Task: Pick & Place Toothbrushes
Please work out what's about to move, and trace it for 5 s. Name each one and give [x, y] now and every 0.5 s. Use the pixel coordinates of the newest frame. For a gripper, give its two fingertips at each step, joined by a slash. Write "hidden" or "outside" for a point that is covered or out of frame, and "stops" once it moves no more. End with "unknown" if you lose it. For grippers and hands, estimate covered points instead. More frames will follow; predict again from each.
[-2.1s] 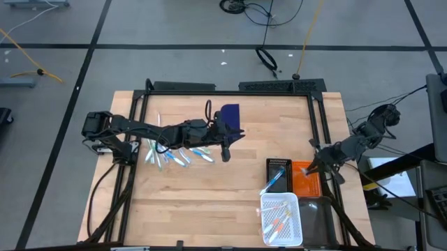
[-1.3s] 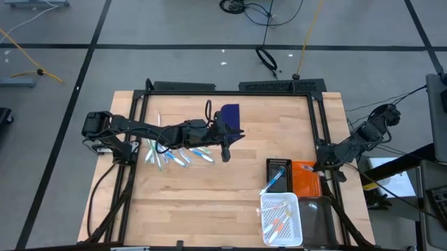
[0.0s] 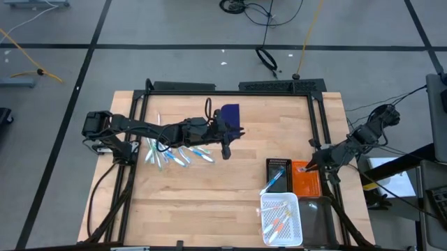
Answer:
purple and white toothbrush: [305, 169] [304, 172] [299, 180] stops
robot's left gripper: [244, 129]/[245, 133] [244, 129]/[245, 133] [244, 129]/[245, 133] [241, 128]/[242, 132] [210, 132]/[212, 135] [194, 138]/[195, 141] [188, 139]/[188, 142] [189, 143]/[188, 146] [187, 142]/[187, 145] [188, 145]/[188, 147] [191, 142]/[191, 142]
robot's right gripper: [306, 171]/[306, 170] [307, 173]/[306, 171] [309, 182]/[308, 180] [298, 181]/[297, 179] [271, 171]/[271, 168] [259, 162]/[259, 159] stops

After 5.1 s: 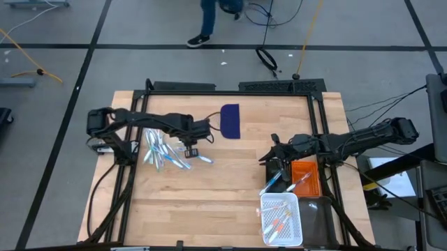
green and white toothbrush: [197, 142] [228, 134] [242, 139] [251, 142] [252, 142] [253, 141] [260, 146] [280, 168] [303, 201] [316, 213] [315, 213]
robot's left gripper: [193, 140]/[193, 140] [227, 137]/[227, 137] [243, 144]/[243, 144] [251, 147]/[251, 147] [251, 145]/[251, 146] [253, 148]/[253, 148] [251, 144]/[252, 148] [244, 142]/[246, 149] [243, 141]/[244, 148] [243, 140]/[244, 147] [242, 137]/[244, 144]
robot's right gripper: [259, 163]/[259, 161] [257, 159]/[256, 157] [256, 156]/[255, 151] [251, 153]/[250, 144] [250, 147]/[250, 139] [249, 144]/[249, 143] [254, 148]/[254, 147] [277, 170]/[277, 169] [306, 206]/[306, 205] [322, 224]/[322, 223] [322, 224]/[321, 224]

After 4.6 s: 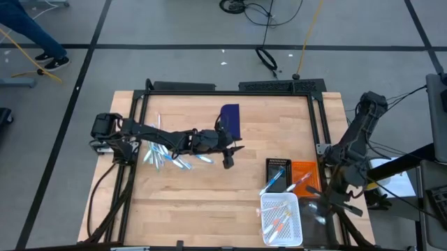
green and white toothbrush: [318, 214] [314, 213] [312, 213] [312, 221] [311, 231] stops
robot's left gripper: [242, 139]/[244, 146] [242, 137]/[244, 144] [242, 137]/[244, 144] [242, 138]/[244, 144] [242, 137]/[244, 144] [241, 138]/[243, 145] [220, 136]/[222, 142] [193, 138]/[195, 144] [190, 146]/[192, 152] [189, 151]/[190, 157] [190, 155]/[190, 155]
robot's right gripper: [324, 225]/[323, 225] [321, 223]/[321, 223] [317, 218]/[315, 216] [319, 220]/[313, 217] [319, 224]/[314, 221] [285, 190]/[283, 186] [270, 170]/[269, 166] [259, 160]/[258, 157] stops

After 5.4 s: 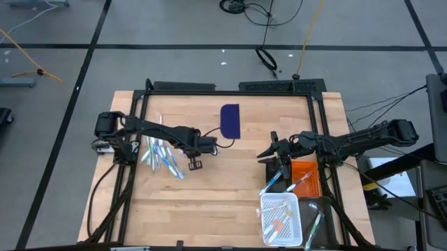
blue and white toothbrush: [201, 151] [219, 144] [233, 140] [247, 136] [257, 137] [256, 138] [262, 140] [269, 151] [277, 165] [279, 168] [280, 170]
robot's left gripper: [195, 152]/[195, 152] [211, 143]/[211, 143] [230, 136]/[230, 136] [244, 136]/[244, 136] [253, 140]/[253, 140] [252, 139]/[253, 140] [246, 136]/[247, 141] [239, 138]/[241, 143] stops
robot's right gripper: [258, 160]/[257, 157] [258, 160]/[257, 157] [257, 154]/[256, 150] [257, 144]/[257, 137] [255, 140]/[256, 132] [255, 136]/[255, 135] [259, 139]/[259, 138] [272, 157]/[271, 156] [278, 165]/[278, 164] [277, 166]/[277, 165] [279, 168]/[279, 168]

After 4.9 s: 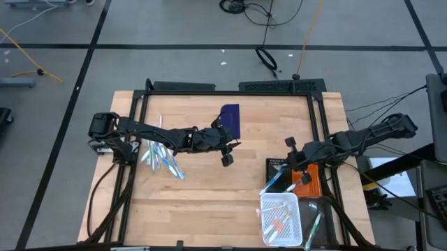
blue and white toothbrush: [280, 169] [278, 173] [276, 175] [275, 175] [275, 176] [273, 176] stops
robot's left gripper: [239, 138]/[241, 142] [239, 138]/[241, 142] [240, 138]/[241, 142] [239, 138]/[241, 142] [239, 138]/[241, 142] [239, 138]/[241, 142] [220, 135]/[223, 139] [169, 134]/[174, 136] [152, 142]/[157, 143] [148, 141]/[153, 141] [149, 138]/[153, 138]
robot's right gripper: [279, 167]/[279, 166] [279, 172]/[279, 171] [279, 172]/[278, 172] [278, 172]/[277, 170] [278, 174]/[276, 169] [278, 174]/[275, 166] [270, 166]/[269, 158] stops

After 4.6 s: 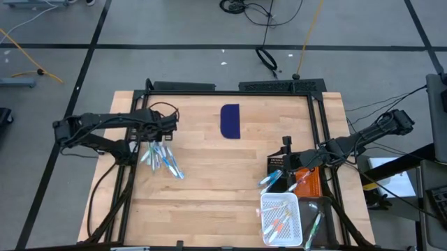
pink and white toothbrush: [160, 143] [160, 143] [160, 143] [161, 143] [170, 141] [190, 139] [220, 135] [237, 148] [240, 149] stops
robot's left gripper: [148, 140]/[153, 140] [148, 140]/[152, 140] [151, 143]/[153, 143] [156, 136]/[157, 136] [171, 127]/[171, 127] [200, 123]/[200, 124] [224, 133]/[225, 133] [245, 143]/[245, 144] stops
robot's right gripper: [268, 165]/[268, 157] [268, 165]/[268, 157] [268, 165]/[268, 157] [268, 165]/[268, 157] [268, 165]/[268, 157] [267, 165]/[266, 157] [264, 164]/[264, 155] [262, 156]/[262, 148] [253, 147]/[254, 139] [246, 147]/[247, 139] [245, 144]/[245, 142]

